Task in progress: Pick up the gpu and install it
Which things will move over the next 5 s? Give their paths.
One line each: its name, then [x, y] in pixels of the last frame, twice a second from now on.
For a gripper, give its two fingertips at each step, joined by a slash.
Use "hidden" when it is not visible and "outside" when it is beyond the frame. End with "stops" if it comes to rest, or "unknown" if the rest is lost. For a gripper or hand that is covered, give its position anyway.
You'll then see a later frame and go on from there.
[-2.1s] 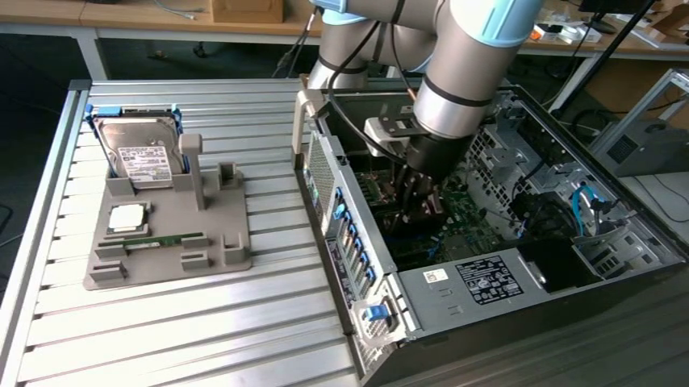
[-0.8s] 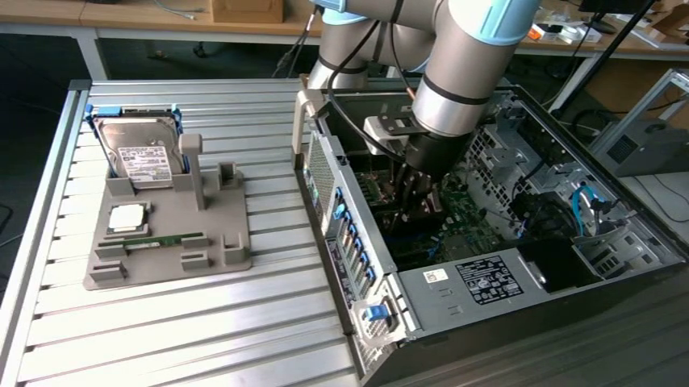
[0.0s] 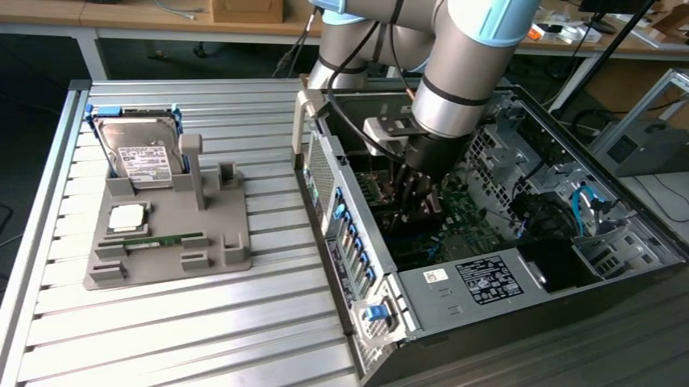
gripper: [395, 217]/[399, 226] [395, 217]/[399, 226] [395, 217]/[399, 226] [395, 217]/[399, 226] [394, 218]/[399, 227] [394, 218]/[399, 227] [394, 218]/[398, 227] [392, 213]/[401, 232] [392, 211]/[402, 233] [394, 205]/[405, 227] [399, 196]/[410, 217]

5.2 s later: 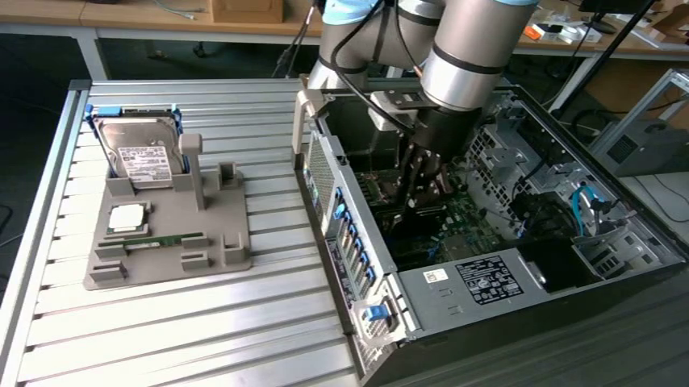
gripper: [399, 198]/[409, 216] [407, 204]/[410, 209] [422, 204]/[422, 205] [437, 202]/[437, 203] [451, 201]/[451, 201] [456, 200]/[456, 200] [456, 200]/[456, 200] [444, 202]/[445, 202] [423, 205]/[424, 205] [408, 207]/[408, 207] [396, 209]/[397, 209]

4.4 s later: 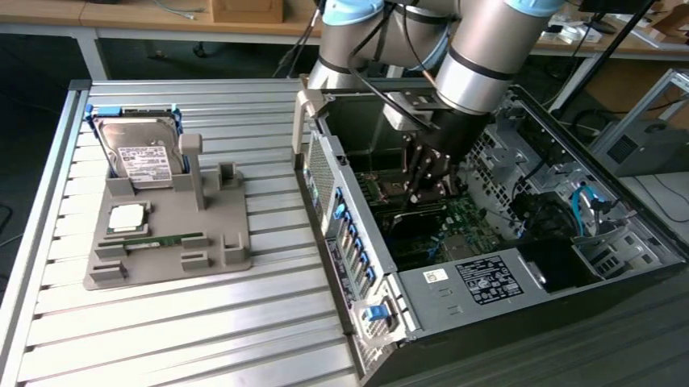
gripper: [412, 206]/[413, 206] [398, 209]/[398, 209] [389, 211]/[390, 211] [383, 212]/[383, 213] [381, 214]/[381, 214] [379, 215]/[379, 215] stops

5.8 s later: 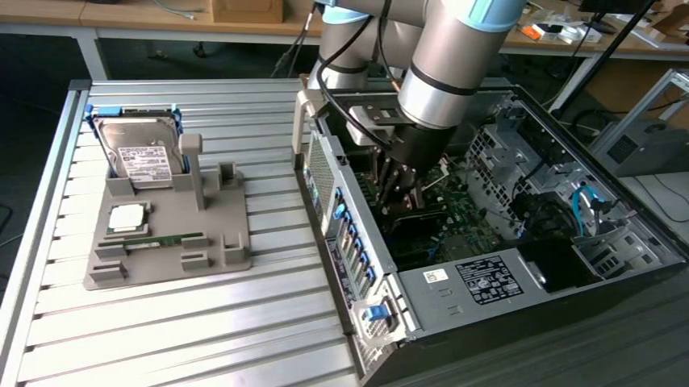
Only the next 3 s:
gripper: [379, 220]/[379, 220] [379, 221]/[379, 222] [380, 218]/[380, 219] [382, 214]/[382, 214] [392, 212]/[393, 213] [411, 209]/[411, 210] [424, 208]/[424, 208]

